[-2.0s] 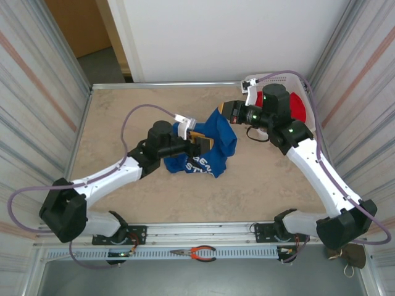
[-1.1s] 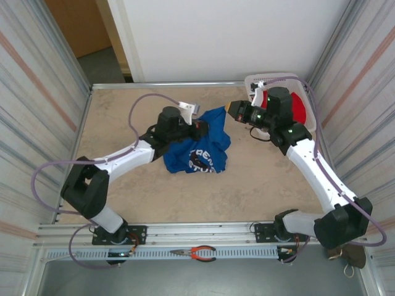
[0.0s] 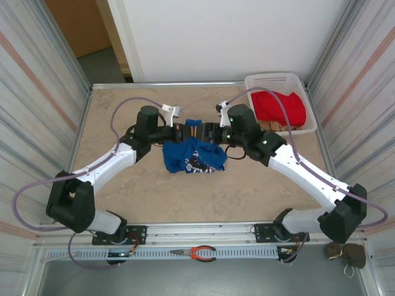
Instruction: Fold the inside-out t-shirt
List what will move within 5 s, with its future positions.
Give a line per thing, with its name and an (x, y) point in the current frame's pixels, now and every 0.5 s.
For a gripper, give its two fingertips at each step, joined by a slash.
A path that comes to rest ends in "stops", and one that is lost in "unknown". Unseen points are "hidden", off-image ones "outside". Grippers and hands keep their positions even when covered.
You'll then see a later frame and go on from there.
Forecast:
blue printed t-shirt: (193, 149) (193, 148) (193, 148) (194, 150) (196, 152) (196, 151) (195, 146) (195, 152) (199, 148) (207, 138) (215, 123)
robot's left gripper: (195, 129)/(195, 129) (195, 129)/(195, 129) (190, 131)/(190, 131) (177, 135)/(187, 135) (201, 124)/(213, 130) (206, 129)/(206, 129) (194, 118)/(194, 118) (186, 121)/(194, 123) (165, 154)/(177, 151) (162, 156)/(175, 151) (171, 129)/(171, 129)
robot's right gripper: (198, 126)/(210, 127) (212, 125)/(212, 125) (227, 130)/(227, 130) (220, 141)/(220, 141) (220, 136)/(220, 136) (229, 128)/(229, 128) (232, 134)/(232, 134) (228, 135)/(228, 135) (232, 115)/(232, 115) (235, 93)/(235, 93) (260, 58)/(260, 58)

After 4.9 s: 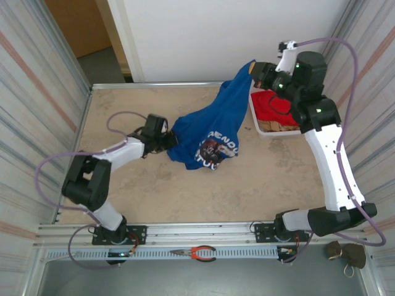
blue printed t-shirt: (214, 125) (220, 116) (196, 126) (193, 135) (193, 133) (191, 131) (190, 144) (194, 159) (192, 157) stops
robot's left gripper: (176, 140)/(176, 140) (151, 104)/(151, 104) (140, 94)/(154, 88) (167, 145)/(185, 146) (174, 159)/(192, 161) (179, 146)/(179, 146) (169, 114)/(173, 113) (180, 148)/(195, 154) (201, 149)/(213, 158) (199, 133)/(200, 133) (193, 131)/(194, 131)
robot's right gripper: (255, 62)/(255, 62) (274, 56)/(274, 56) (235, 68)/(246, 73) (210, 148)/(223, 147) (208, 167)/(218, 166) (219, 152)/(219, 152) (230, 128)/(230, 128) (227, 130)/(227, 130) (228, 129)/(228, 129) (232, 125)/(232, 125) (213, 133)/(225, 134)

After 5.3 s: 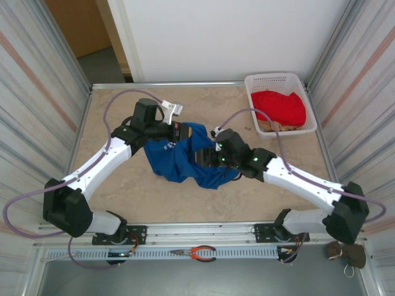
blue printed t-shirt: (190, 155) (194, 151) (198, 146) (201, 149) (204, 152) stops
robot's left gripper: (193, 130)/(193, 130) (196, 131)/(196, 131) (183, 124)/(186, 124) (178, 135)/(190, 137) (193, 142)/(207, 148) (193, 128)/(193, 128) (195, 131)/(195, 131) (195, 131)/(195, 131) (194, 131)/(195, 131) (182, 127)/(191, 127) (190, 139)/(201, 146)
robot's right gripper: (199, 152)/(212, 151) (195, 139)/(206, 138) (207, 135)/(207, 135) (216, 135)/(217, 135) (216, 136)/(216, 136) (221, 137)/(223, 137) (215, 141)/(220, 142) (201, 147)/(209, 148) (203, 137)/(203, 137) (208, 122)/(208, 122) (205, 121)/(205, 121)

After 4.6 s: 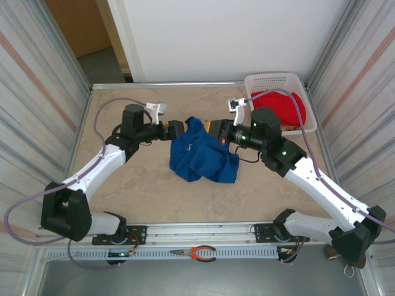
robot's left gripper: (176, 126)/(188, 126) (194, 143)/(206, 150) (189, 156)/(193, 158) (172, 157)/(187, 162) (187, 147)/(201, 155) (199, 153)/(202, 155) (201, 139)/(201, 139) (204, 139)/(204, 139) (203, 138)/(203, 138) (193, 132)/(194, 132) (195, 146)/(205, 150)
robot's right gripper: (207, 120)/(207, 120) (202, 123)/(202, 123) (211, 127)/(221, 129) (209, 156)/(220, 157) (213, 160)/(218, 160) (216, 166)/(220, 167) (217, 166)/(222, 166) (215, 156)/(224, 156) (211, 160)/(211, 160) (220, 149)/(220, 149) (227, 156)/(227, 156)

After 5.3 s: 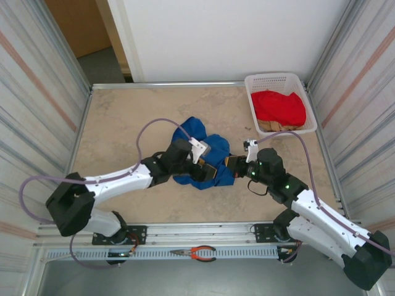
robot's left gripper: (205, 161)/(216, 169) (211, 151)/(211, 151) (212, 149)/(212, 150) (208, 145)/(208, 145) (208, 145)/(208, 145) (205, 142)/(205, 142) (195, 137)/(204, 140) (217, 151)/(227, 162) (220, 165)/(228, 174) (222, 164)/(222, 164) (221, 165)/(227, 174)
robot's right gripper: (227, 156)/(227, 156) (231, 153)/(232, 153) (227, 153)/(234, 153) (208, 168)/(214, 166) (210, 161)/(217, 160) (227, 147)/(227, 147) (246, 142)/(246, 142) (246, 147)/(246, 147) (246, 149)/(246, 149) (249, 155)/(249, 155) (265, 162)/(269, 165)

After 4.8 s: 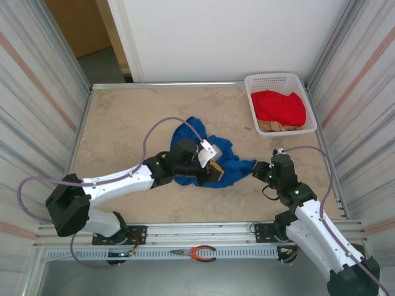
blue printed t-shirt: (207, 158) (207, 158) (207, 158) (207, 158) (207, 158) (205, 156) (203, 156) (205, 142) (207, 127) (205, 140) (202, 152)
robot's left gripper: (222, 169)/(224, 172) (189, 148)/(201, 152) (158, 150)/(173, 147) (162, 166)/(174, 164) (173, 159)/(173, 159) (165, 136)/(166, 136) (163, 143)/(163, 143) (137, 115)/(137, 115) (121, 73)/(121, 73) (143, 101)/(144, 101) (150, 122)/(158, 118)
robot's right gripper: (258, 163)/(258, 163) (260, 161)/(268, 166) (237, 175)/(247, 178) (243, 174)/(243, 174) (248, 162)/(248, 162) (231, 173)/(242, 175) (235, 179)/(239, 180) (278, 102)/(278, 102) (285, 88)/(285, 88) (266, 118)/(266, 118) (260, 128)/(260, 128)

